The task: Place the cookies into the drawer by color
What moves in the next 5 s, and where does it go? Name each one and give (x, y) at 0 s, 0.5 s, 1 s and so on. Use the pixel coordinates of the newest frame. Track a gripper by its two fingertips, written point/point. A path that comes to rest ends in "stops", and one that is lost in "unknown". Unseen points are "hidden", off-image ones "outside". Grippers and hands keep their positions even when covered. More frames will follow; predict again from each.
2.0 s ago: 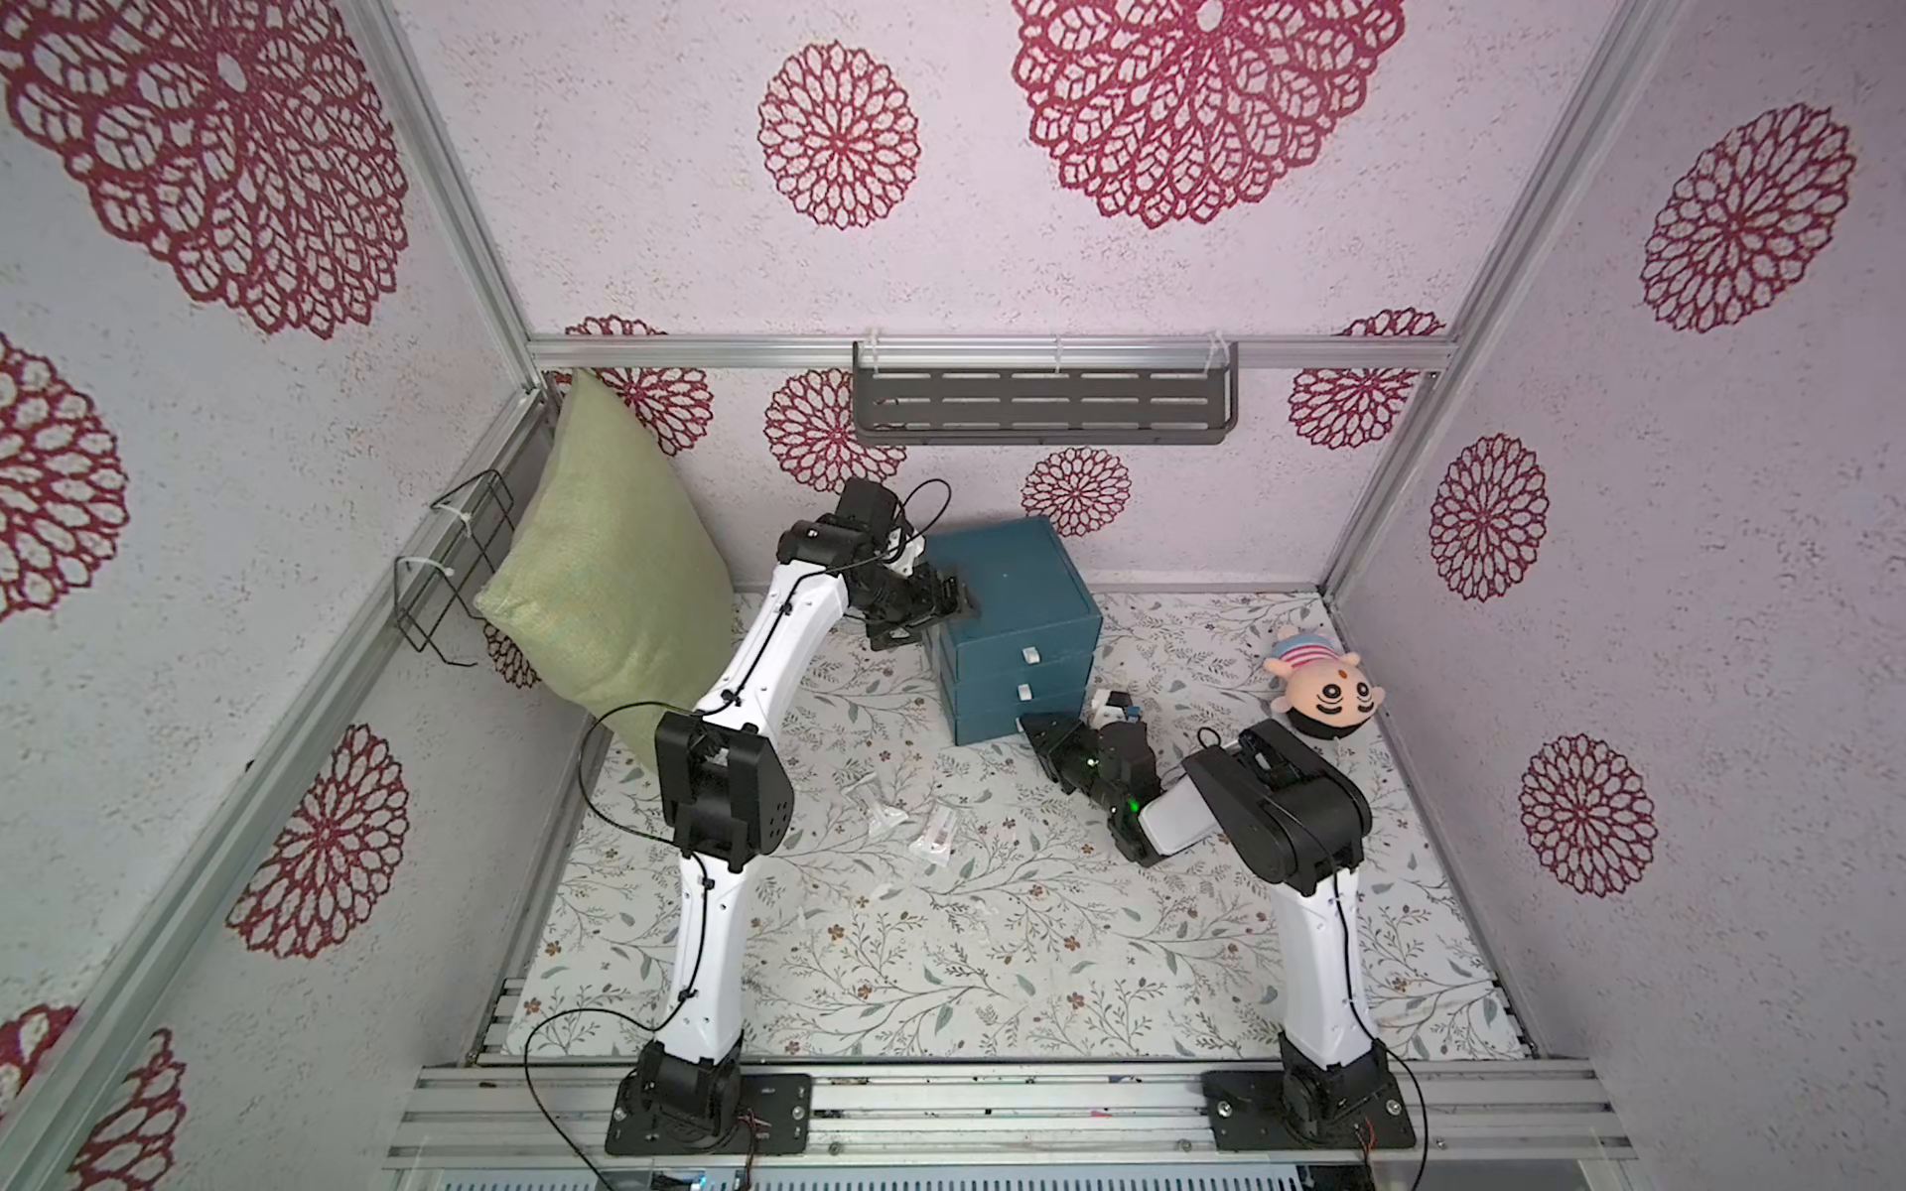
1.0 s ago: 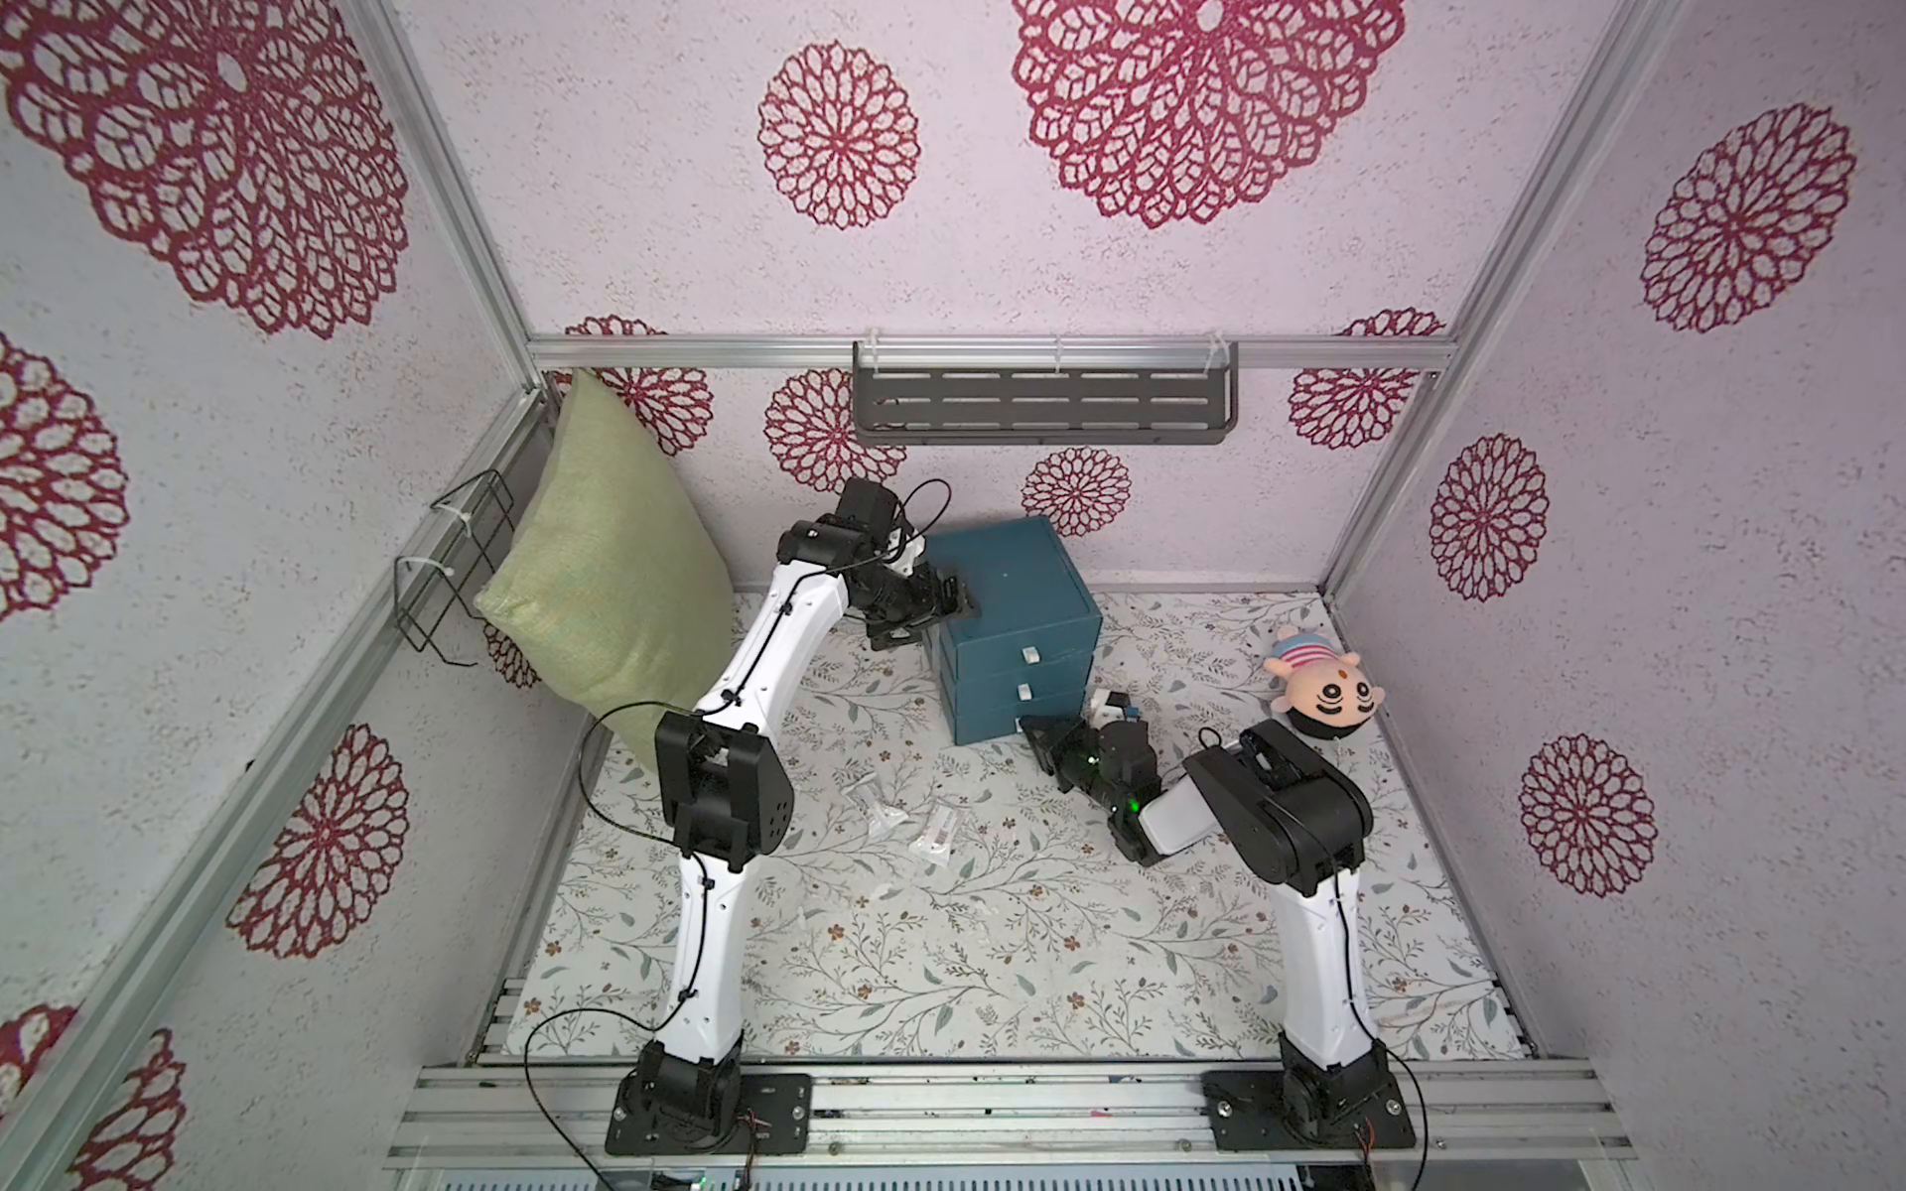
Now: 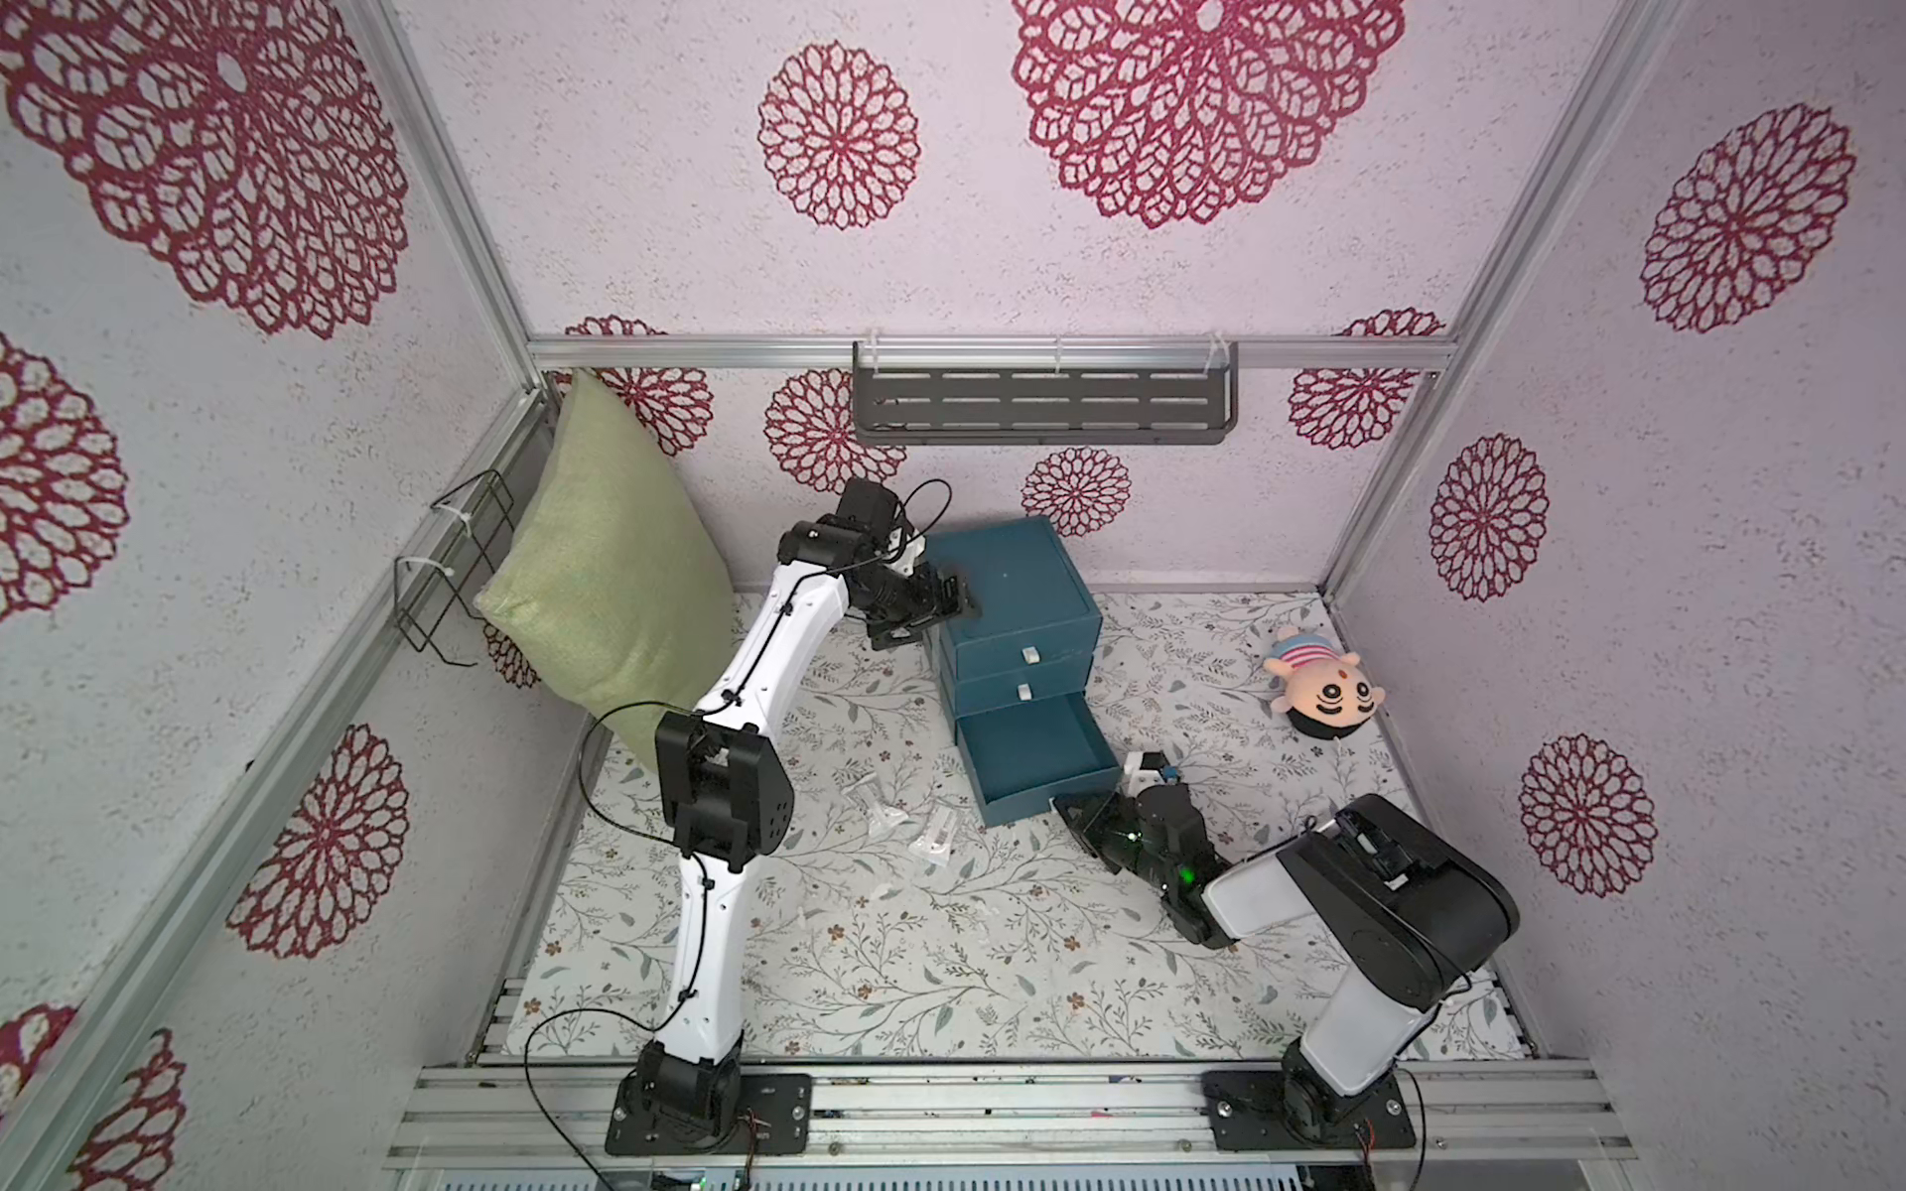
robot's left gripper: (921, 638)/(980, 613) (922, 637)/(980, 613) (905, 634)/(968, 610) (862, 694)/(925, 662) (848, 821)/(904, 782) (834, 840)/(895, 792) (820, 813)/(882, 774) (849, 823)/(907, 792) (862, 822)/(901, 800) (861, 821)/(888, 806) (873, 796)/(906, 781)
robot's right gripper: (1057, 800)/(1058, 802) (1058, 809)/(1066, 818) (1064, 796)/(1093, 820) (1081, 815)/(1127, 825) (1101, 852)/(1151, 850) (1108, 862)/(1165, 854) stops

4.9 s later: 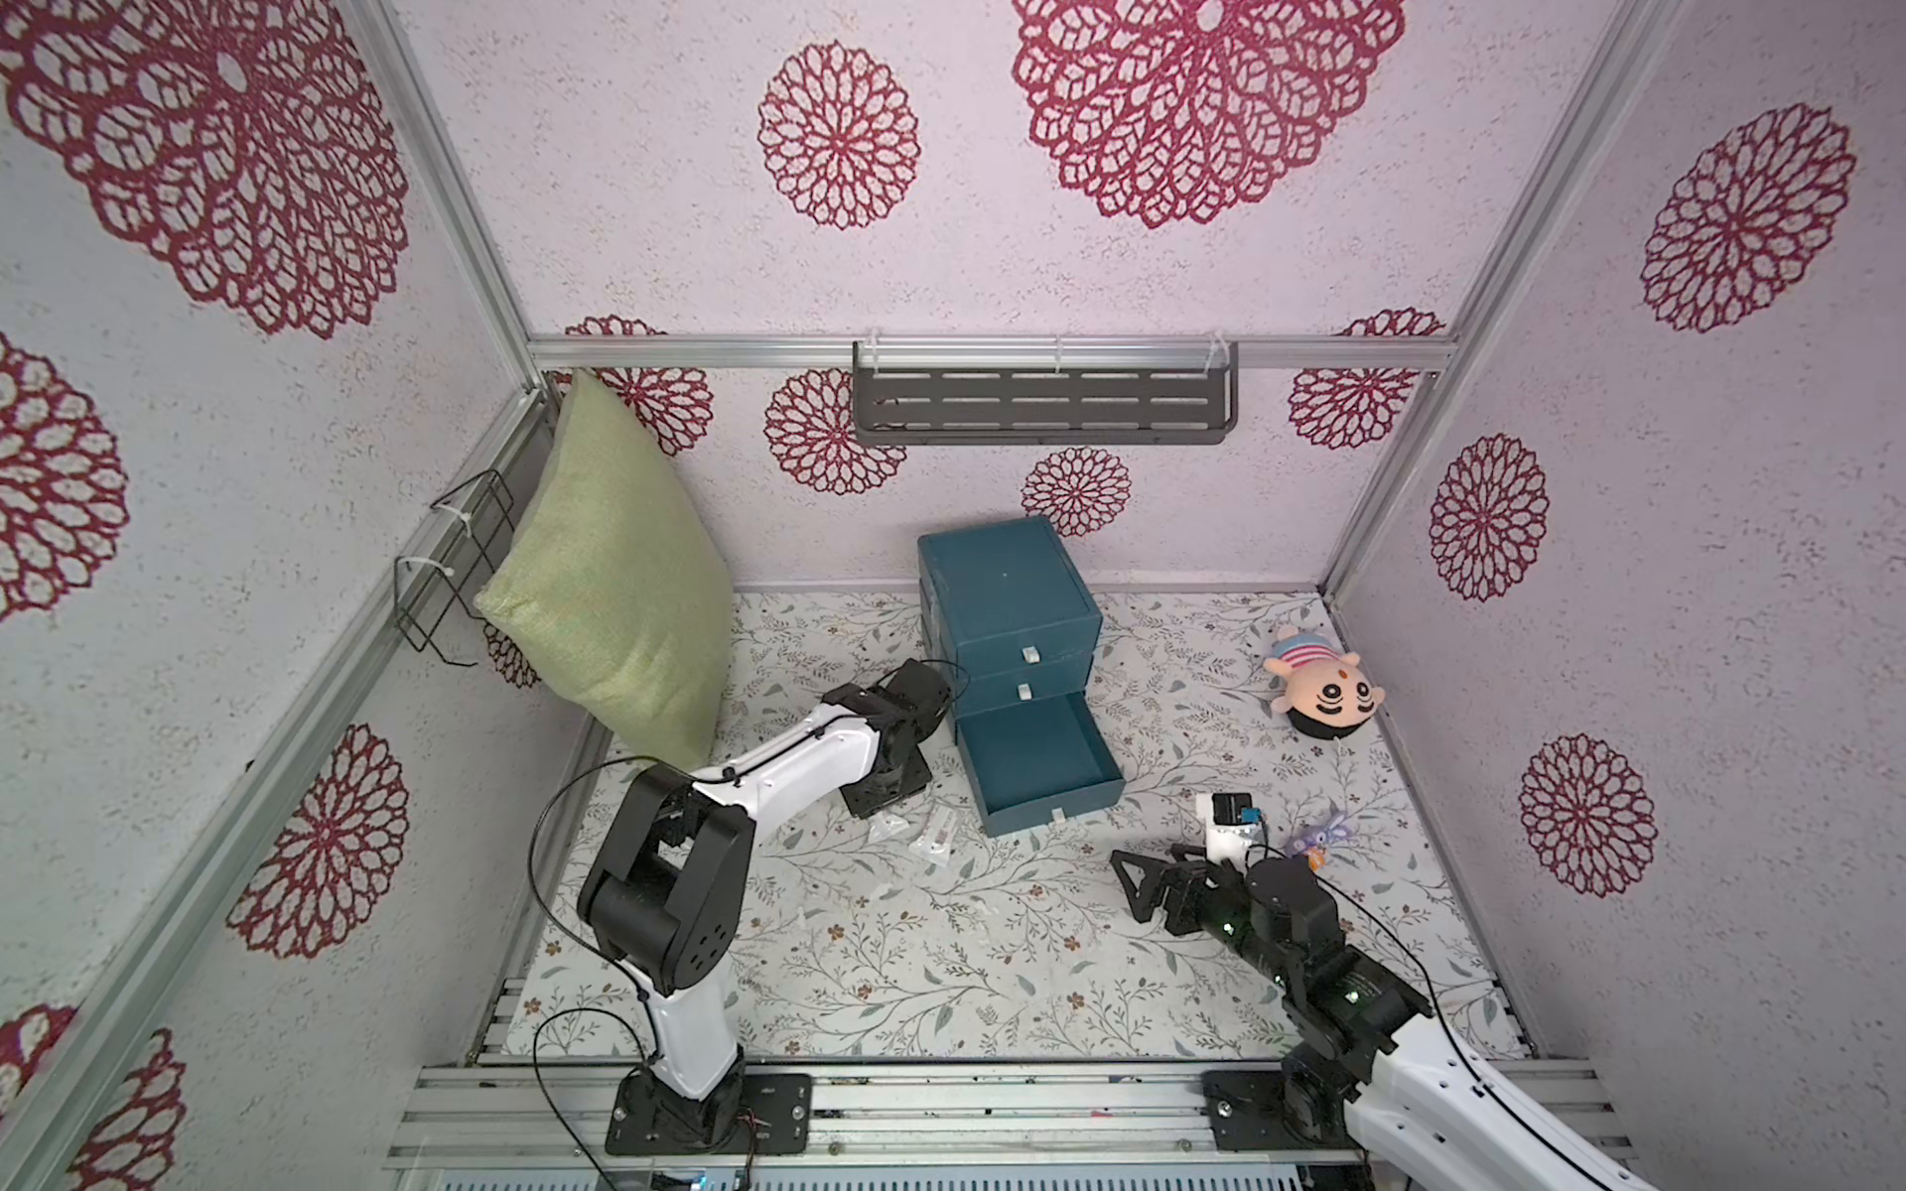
white cookie packet: (885, 813) (885, 813) (888, 811) (896, 805) (913, 797) (967, 777) (1021, 756) stops
robot's left gripper: (869, 802)/(898, 788) (852, 800)/(900, 778) (854, 816)/(894, 798) (864, 810)/(889, 799) (896, 780)/(923, 770) (976, 742)/(1005, 734) (1001, 734)/(1036, 729) (979, 747)/(1050, 735) (908, 744)/(982, 725) (811, 745)/(880, 717) (758, 776)/(824, 743)
robot's right gripper: (1112, 858)/(1171, 851) (1112, 856)/(1170, 850) (1113, 855)/(1170, 849) (1113, 854)/(1171, 848) (1112, 856)/(1168, 850) (1111, 854)/(1167, 849) (1111, 860)/(1166, 856) (1107, 864)/(1160, 858) (1063, 887)/(1113, 871) (977, 885)/(1033, 858) (904, 893)/(967, 861)

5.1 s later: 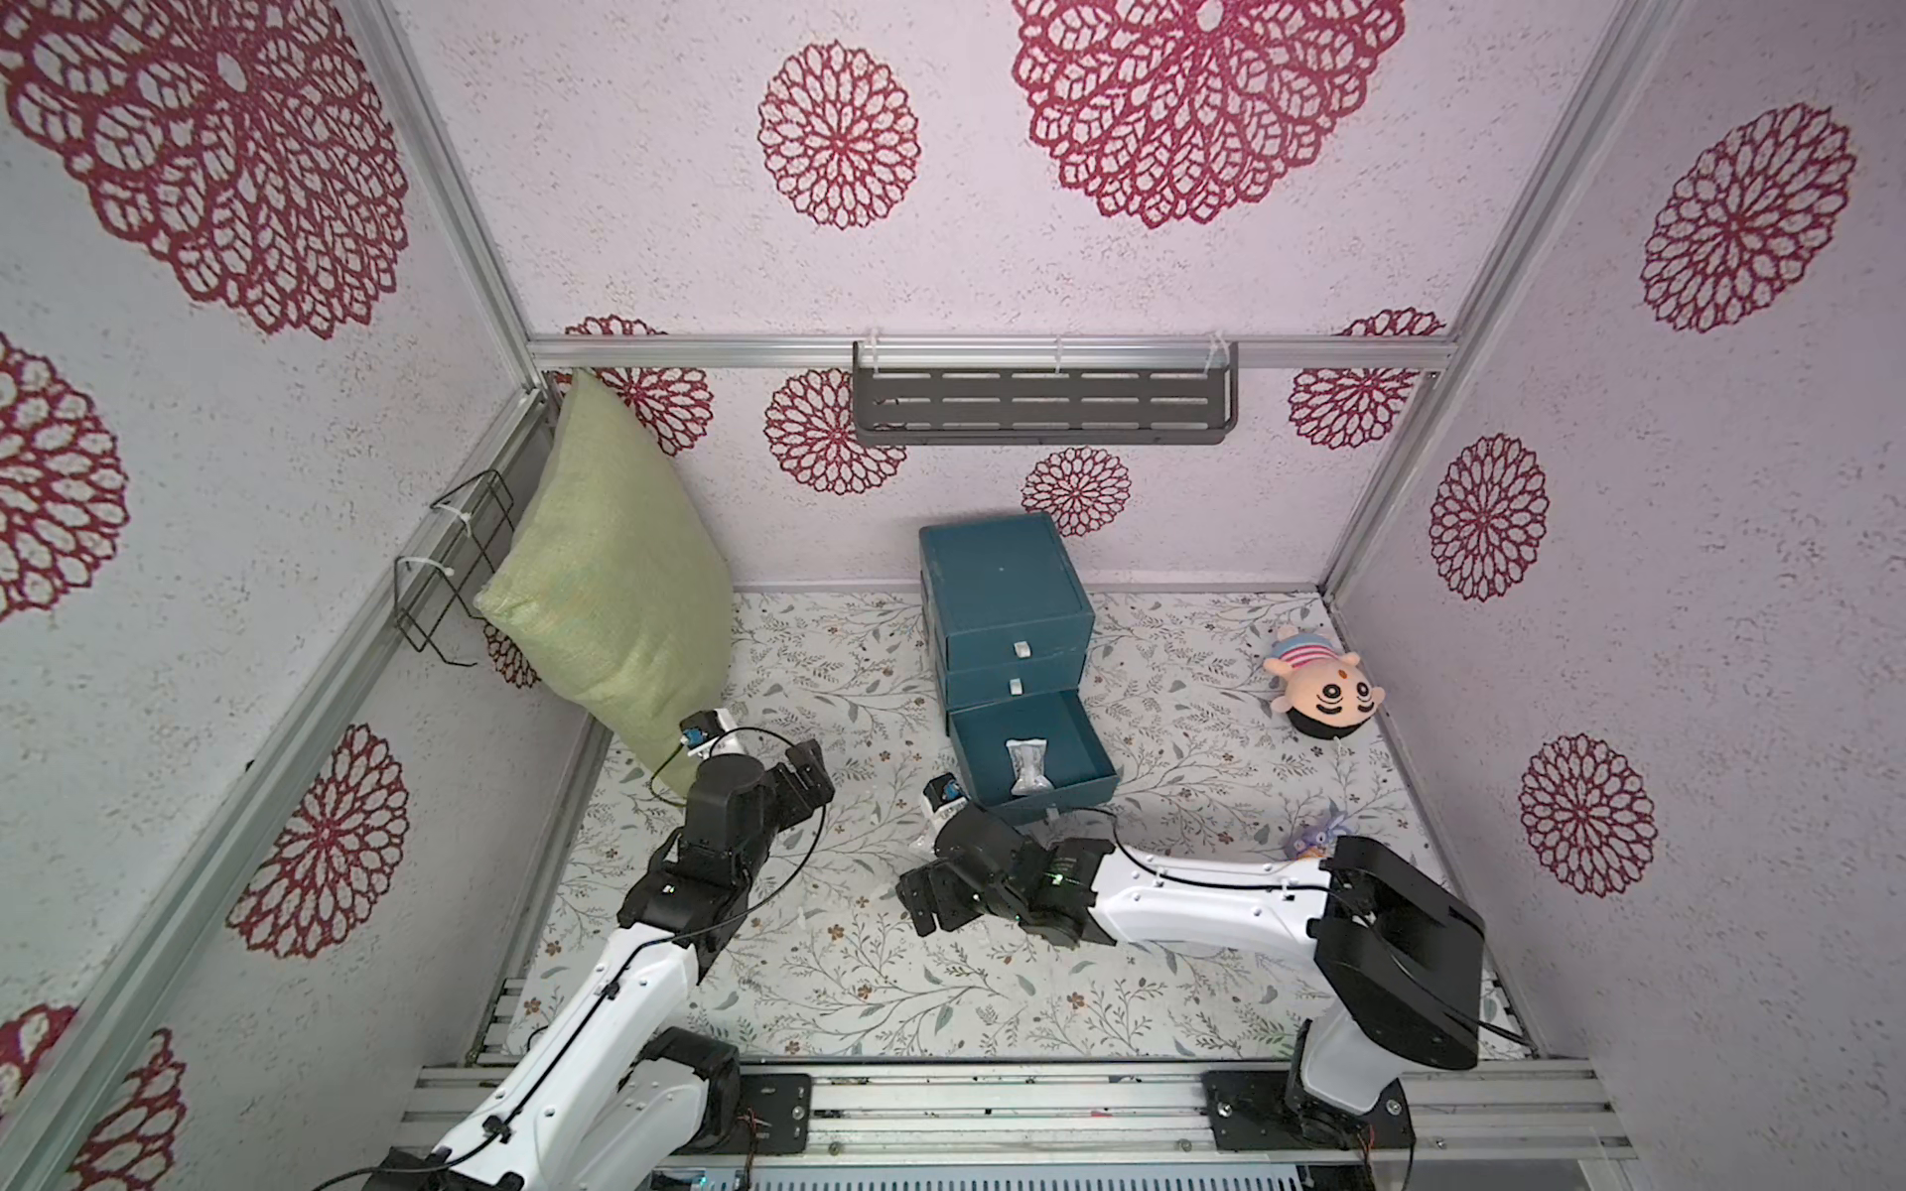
white cookie packet: (935, 837) hidden hidden hidden hidden hidden hidden hidden (1046, 753) stops
robot's right gripper: (900, 891)/(964, 860) (894, 887)/(962, 859) (891, 850)/(958, 823) (879, 845)/(930, 817) (888, 849)/(919, 831) (894, 838)/(923, 822) (944, 763)/(975, 753) (1020, 726)/(1052, 722) (1023, 719)/(1071, 713) (1033, 732)/(1093, 727) (1054, 797)/(1119, 793)

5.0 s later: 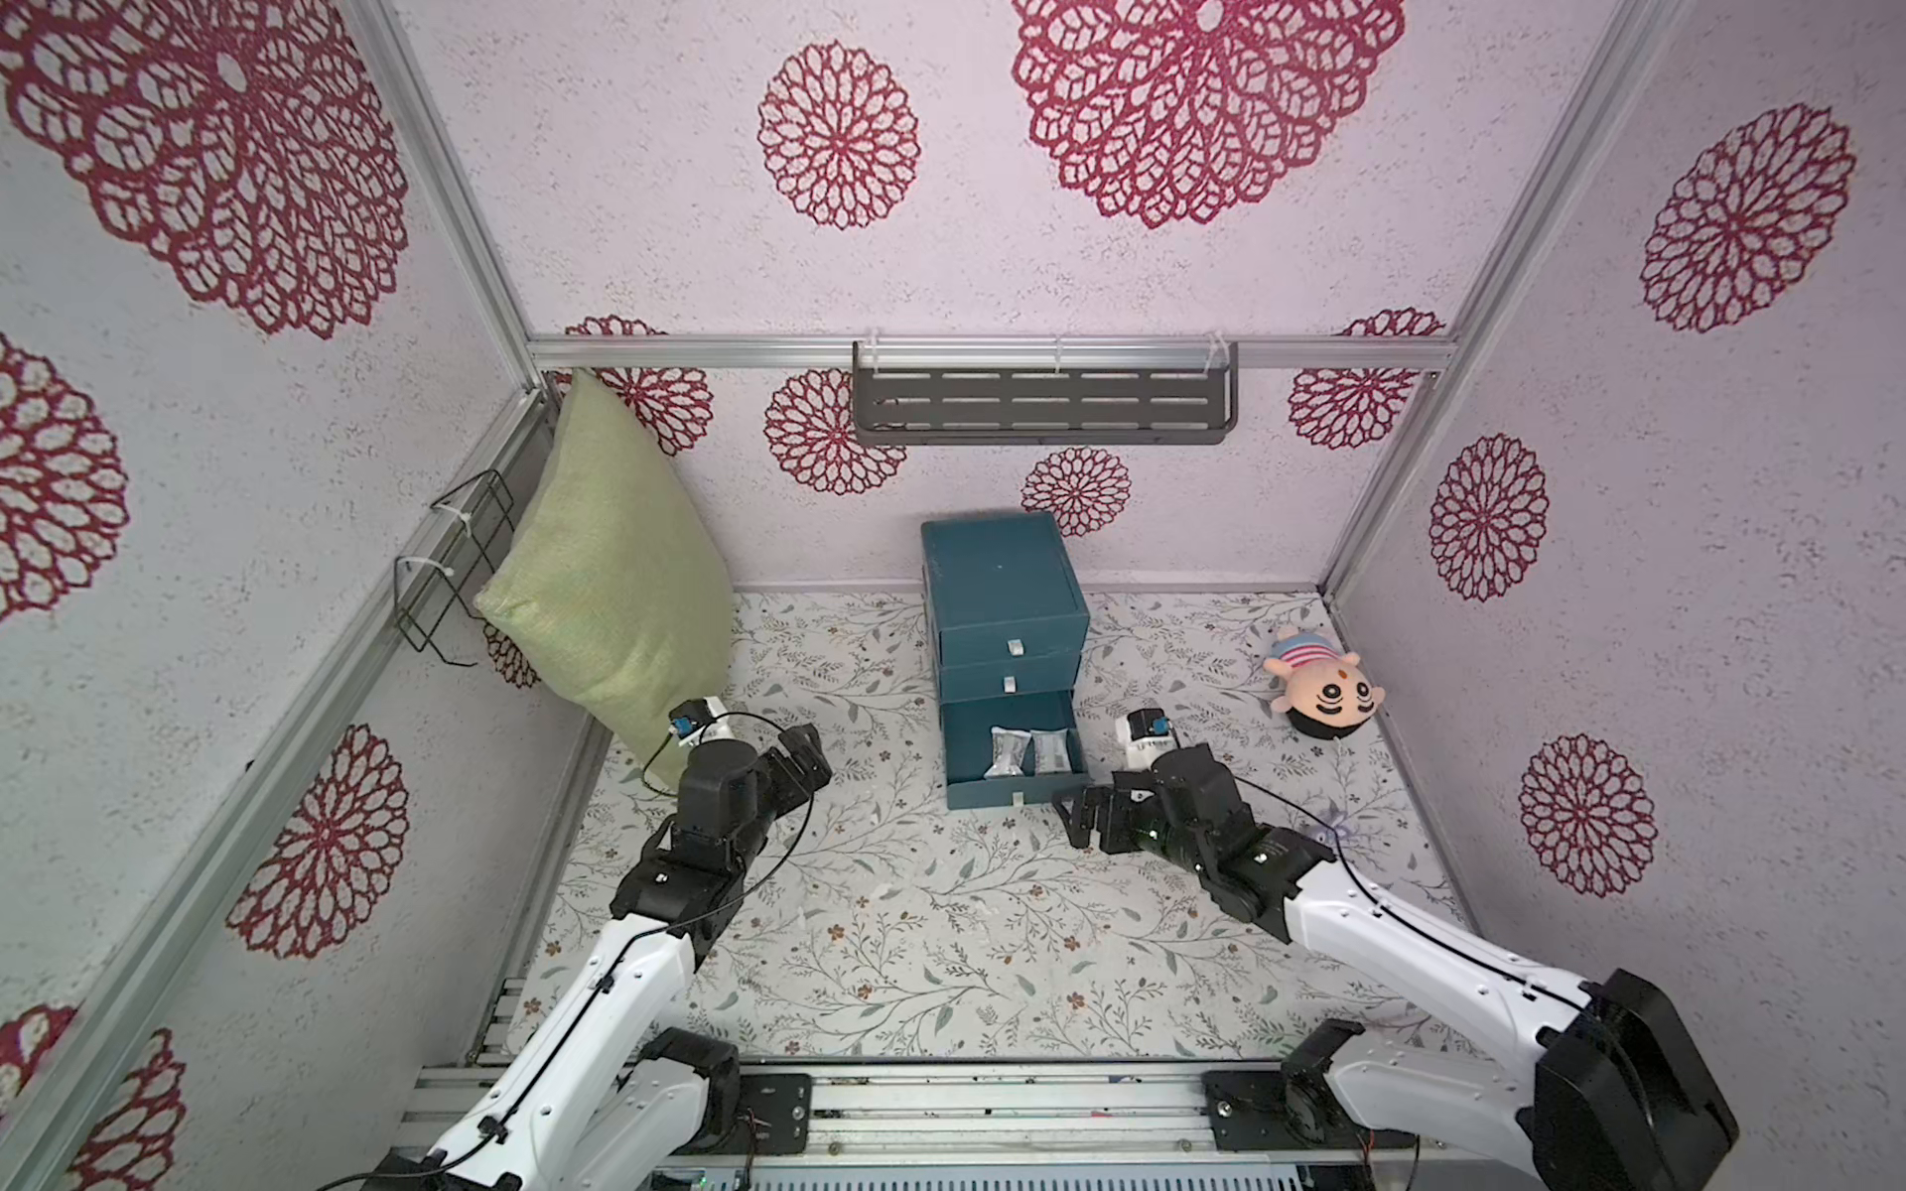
teal drawer: (1012, 744) (1012, 744) (1012, 744) (1012, 744) (1012, 744) (1012, 736) (1010, 717) (1010, 712) (1007, 694) stops
white cookie packet: (1010, 750) (1010, 750) (1010, 750) (1010, 750) (1010, 750) (1010, 738) (1005, 715) (1004, 709) hidden hidden hidden
white cookie packet: (1048, 750) (1048, 750) (1048, 750) (1048, 750) (1048, 750) (1048, 735) (1044, 712) (1042, 706) hidden hidden hidden
robot's left gripper: (749, 769)/(812, 730) (809, 688)/(866, 649) (853, 608)/(911, 574) (892, 604)/(938, 579) (910, 610)/(956, 588) (916, 609)/(960, 589) stops
robot's right gripper: (1054, 797)/(1119, 793) (1066, 864)/(1123, 863) (1083, 891)/(1112, 894) (1073, 882)/(1085, 885) (1060, 829)/(1072, 835) (1046, 783)/(1054, 792) (1037, 749)/(1043, 759) (1048, 754)/(1053, 765) (1030, 719)/(1033, 730) (1025, 711)/(1027, 721) (1013, 704)/(1015, 715)

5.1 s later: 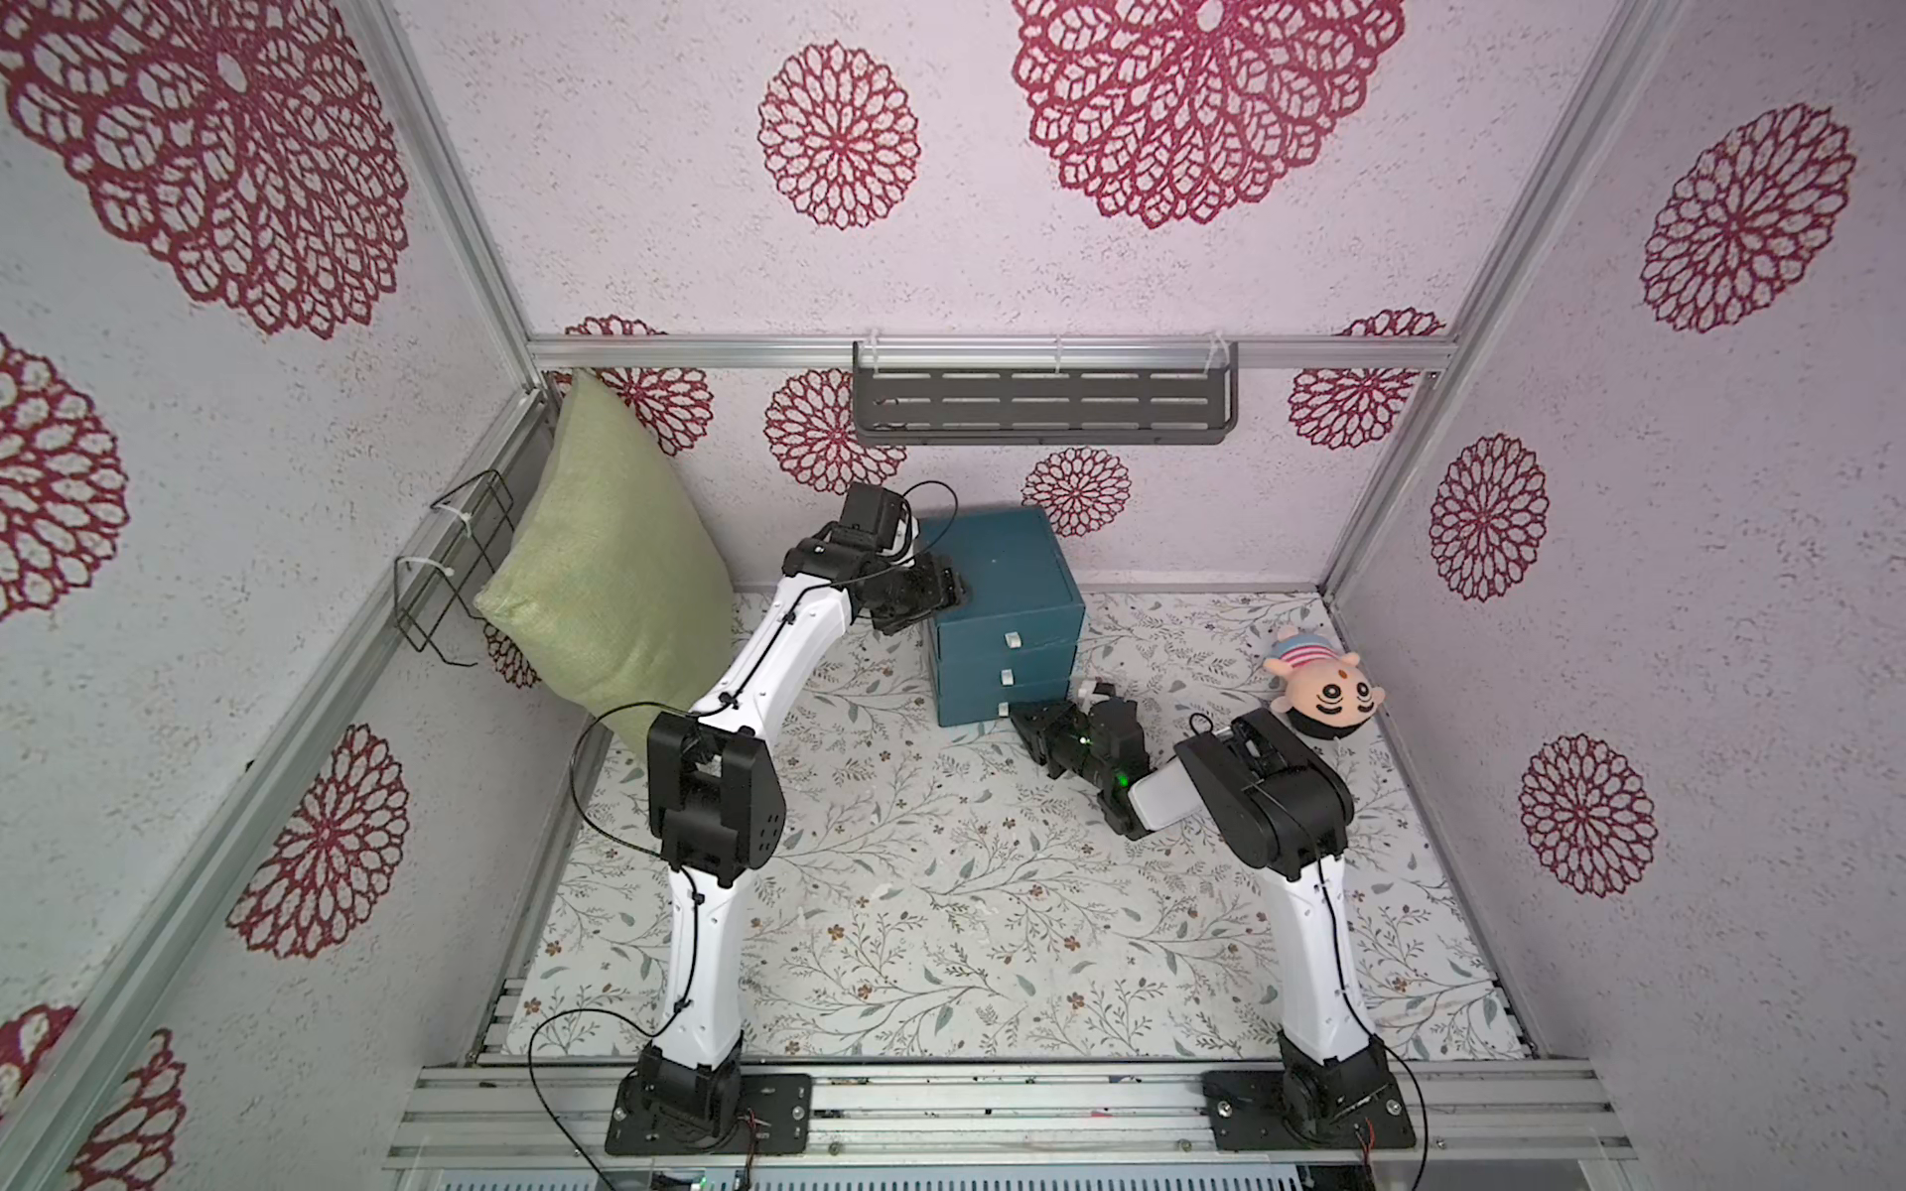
robot's left gripper: (925, 614)/(971, 595) (927, 615)/(972, 596) (900, 638)/(964, 613) (849, 704)/(921, 681) (795, 803)/(871, 785) (742, 759)/(817, 747) (707, 783)/(782, 779) (688, 741)/(761, 737) stops
robot's right gripper: (1013, 703)/(1016, 714) (1015, 707)/(1019, 718) (1057, 725)/(1074, 742) (1102, 757)/(1157, 764) (1161, 811)/(1231, 805) (1188, 780)/(1268, 780) (1241, 779)/(1320, 796) (1247, 751)/(1326, 767) (1224, 739)/(1301, 744) (1211, 747)/(1287, 747) (1210, 747)/(1286, 748)

